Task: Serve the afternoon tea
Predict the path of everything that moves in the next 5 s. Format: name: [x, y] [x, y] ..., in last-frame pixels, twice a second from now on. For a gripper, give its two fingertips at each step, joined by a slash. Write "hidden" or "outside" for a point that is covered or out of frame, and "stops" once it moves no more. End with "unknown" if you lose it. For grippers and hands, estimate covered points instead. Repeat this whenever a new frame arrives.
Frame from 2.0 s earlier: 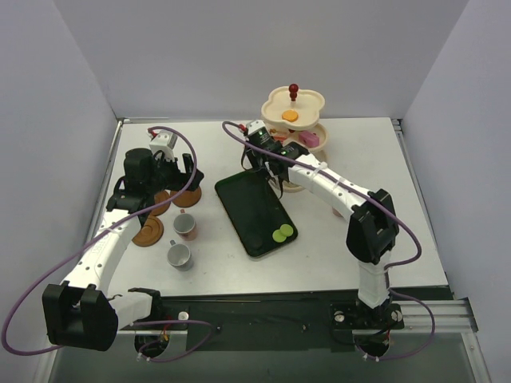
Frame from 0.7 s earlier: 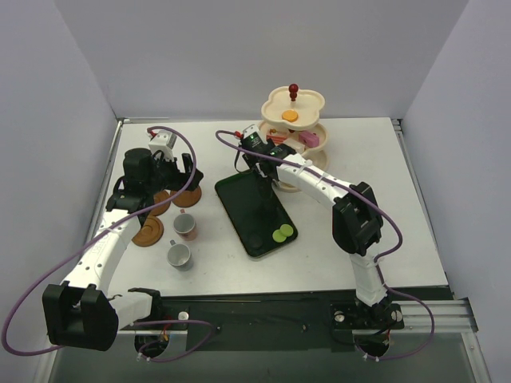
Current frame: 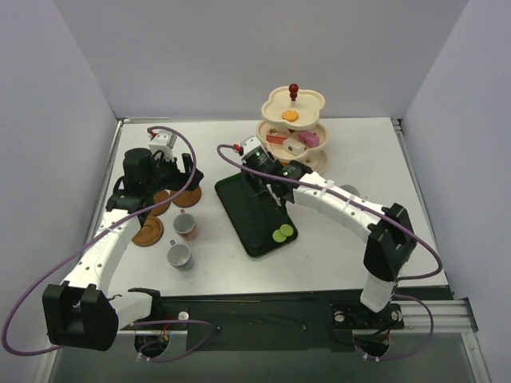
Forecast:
metal tongs: hidden hidden hidden hidden [275, 260] [278, 247] [289, 207] [307, 156] [317, 136] [307, 135] [304, 184]
right gripper: [279, 175]/[291, 166] [276, 236]/[288, 227] [273, 255]/[285, 245] [269, 261]/[281, 252] [267, 263]/[279, 253] [269, 249]/[281, 240] [282, 210]/[294, 200] [300, 158]/[312, 150] [310, 139]/[322, 131] [304, 146]/[318, 137] [300, 193]/[313, 184]

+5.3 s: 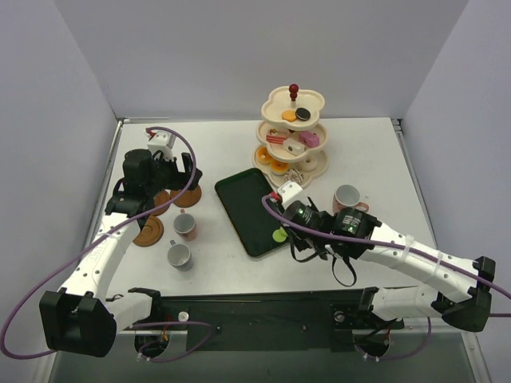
green macaron: [286, 230] hidden hidden hidden hidden hidden hidden hidden [308, 113] [307, 104] [307, 101]
metal tongs: [307, 235] hidden hidden hidden [297, 247] [299, 247] [298, 243] [312, 207] [331, 148] [328, 132] [327, 126]
right gripper: [299, 238]/[311, 228] [294, 242]/[306, 233] [290, 247]/[302, 237] [286, 251]/[298, 241] [288, 251]/[300, 241] [291, 250]/[302, 242] [291, 246]/[301, 237] [306, 211]/[317, 202] [326, 153]/[338, 144] [323, 136]/[334, 128] [322, 130]/[333, 122]

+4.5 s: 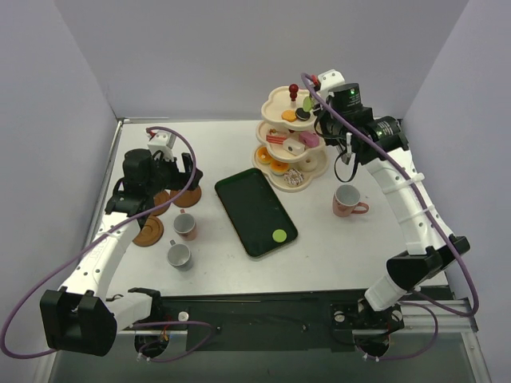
metal tongs: [328, 132] [327, 126] [329, 121] [317, 167] [305, 213] [295, 246] [292, 251] [290, 250] [289, 249] [288, 252] [289, 232]
right gripper: [323, 136]/[334, 128] [322, 130]/[333, 122] [323, 126]/[335, 118] [311, 171]/[323, 162] [298, 216]/[310, 207] [287, 249]/[300, 239] [285, 253]/[297, 243] [283, 253]/[294, 244] [282, 252]/[293, 243] [281, 254]/[291, 246] [283, 235]/[294, 226]

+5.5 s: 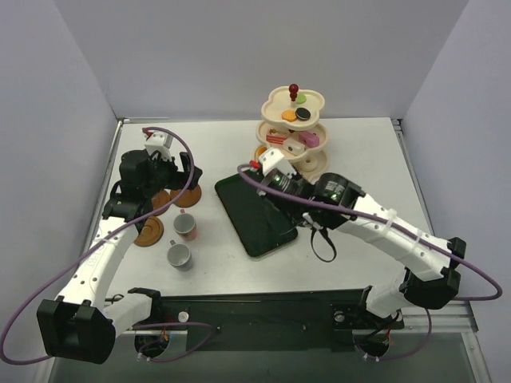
metal tongs: [292, 201] hidden hidden hidden hidden hidden hidden hidden [286, 251] [287, 248] [288, 241]
left gripper: [166, 153]/[184, 152] [165, 153]/[182, 152] [162, 152]/[180, 151] [161, 151]/[178, 150] [159, 151]/[177, 150] [153, 149]/[171, 148] [154, 149]/[172, 148] [157, 151]/[175, 150] stops
right gripper: [287, 205]/[298, 196] [293, 153]/[305, 144] [288, 139]/[299, 130] [279, 145]/[291, 136] [270, 154]/[284, 144] [286, 214]/[300, 204] [293, 252]/[306, 242] [286, 264]/[298, 254] [281, 258]/[293, 249] [280, 253]/[292, 243] [282, 247]/[297, 232]

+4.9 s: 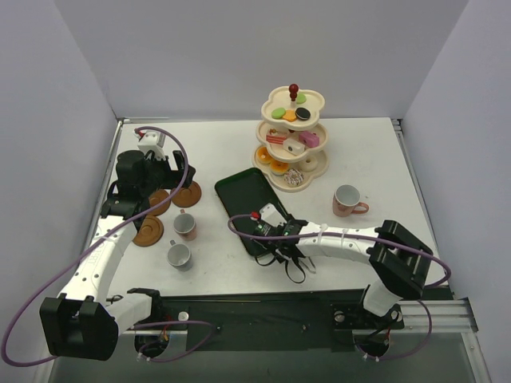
brown wooden coaster: [186, 194] [186, 194] [186, 194] [186, 194] [187, 192] [195, 179] [202, 166] [211, 159] [222, 158] [228, 158] [231, 158]
left gripper: [160, 152]/[177, 151] [162, 154]/[179, 153] [168, 168]/[185, 166] [177, 194]/[193, 192] [181, 191]/[194, 189] [184, 176]/[195, 174] [187, 161]/[197, 159] [195, 153]/[204, 151] [209, 153]/[218, 151] [191, 141]/[202, 138] [151, 128]/[165, 124]
right gripper: [282, 248]/[295, 238] [285, 245]/[301, 213] [297, 247]/[293, 216] [303, 251]/[298, 219] [307, 252]/[305, 219] [307, 253]/[304, 222] [307, 255]/[303, 224] [308, 257]/[303, 226] [309, 258]/[304, 227] [312, 259]/[307, 229] [314, 260]/[309, 231]

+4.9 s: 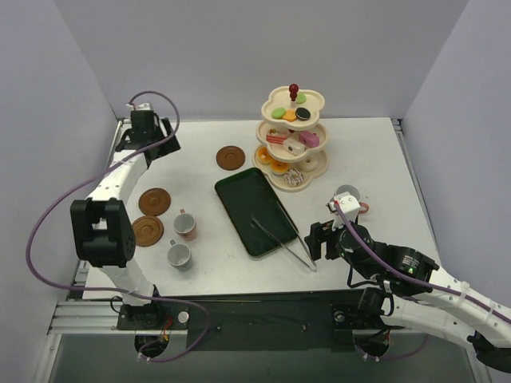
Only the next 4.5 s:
brown wooden coaster: [155, 202] [155, 202] [167, 192] [179, 182] [192, 172] [201, 163] [203, 160] stops
left gripper: [152, 121]/[166, 118] [145, 171]/[159, 167] [160, 170]/[173, 167] [175, 169]/[187, 166] [189, 165]/[200, 162] [198, 156]/[209, 153] [193, 141]/[205, 139] [164, 149]/[179, 145] [145, 196]/[159, 190] [147, 216]/[159, 212]

